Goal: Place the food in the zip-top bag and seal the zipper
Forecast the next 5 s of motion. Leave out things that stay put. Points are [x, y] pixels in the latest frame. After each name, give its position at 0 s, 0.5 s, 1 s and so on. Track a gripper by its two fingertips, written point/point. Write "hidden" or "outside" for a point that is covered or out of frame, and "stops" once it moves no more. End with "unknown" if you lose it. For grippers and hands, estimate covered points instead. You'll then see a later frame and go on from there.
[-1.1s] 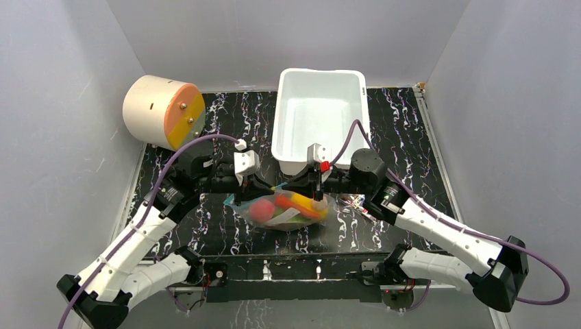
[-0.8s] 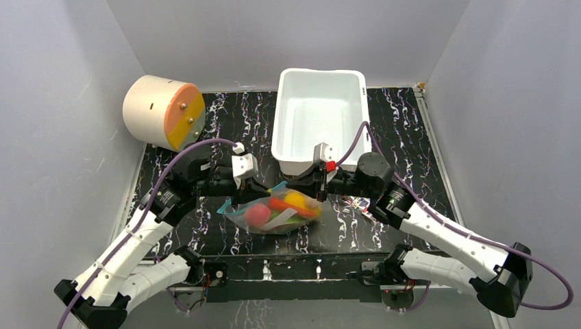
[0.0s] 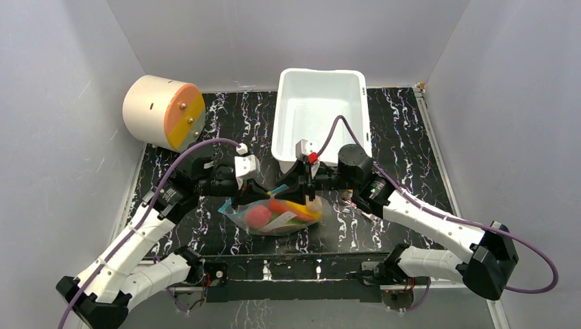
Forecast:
clear zip-top bag with toy food: [274, 213] [274, 212] [275, 213] [277, 209] [279, 209] [277, 209] [273, 211] [261, 214] [254, 203] [250, 199] [246, 196]
robot's left gripper: [270, 195]/[270, 196] [271, 193]/[271, 193] [266, 192]/[266, 192] [255, 196]/[255, 196] [243, 198]/[243, 198] [235, 201]/[235, 201] [222, 205]/[222, 205] [211, 199]/[211, 199] [199, 190]/[199, 190] [192, 185]/[192, 185] [186, 179]/[202, 186]
robot's right gripper: [274, 195]/[274, 187] [278, 187]/[278, 187] [287, 184]/[287, 184] [301, 180]/[301, 180] [317, 175]/[317, 175] [318, 176]/[318, 176] [311, 188]/[311, 188] [288, 177]/[295, 166] [291, 175]/[307, 153] [296, 176]/[314, 153] [302, 174]/[322, 155]

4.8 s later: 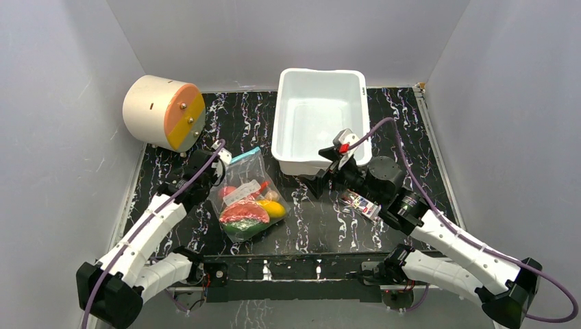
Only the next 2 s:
robot's left gripper: [193, 185]/[194, 185] [185, 166]/[212, 175] [211, 140]/[239, 144] [230, 151]/[252, 151] [231, 150]/[253, 151]
robot's right gripper: [298, 175]/[317, 153] [308, 167]/[332, 156] [322, 152]/[348, 152] [327, 151]/[352, 154] [327, 156]/[351, 159]

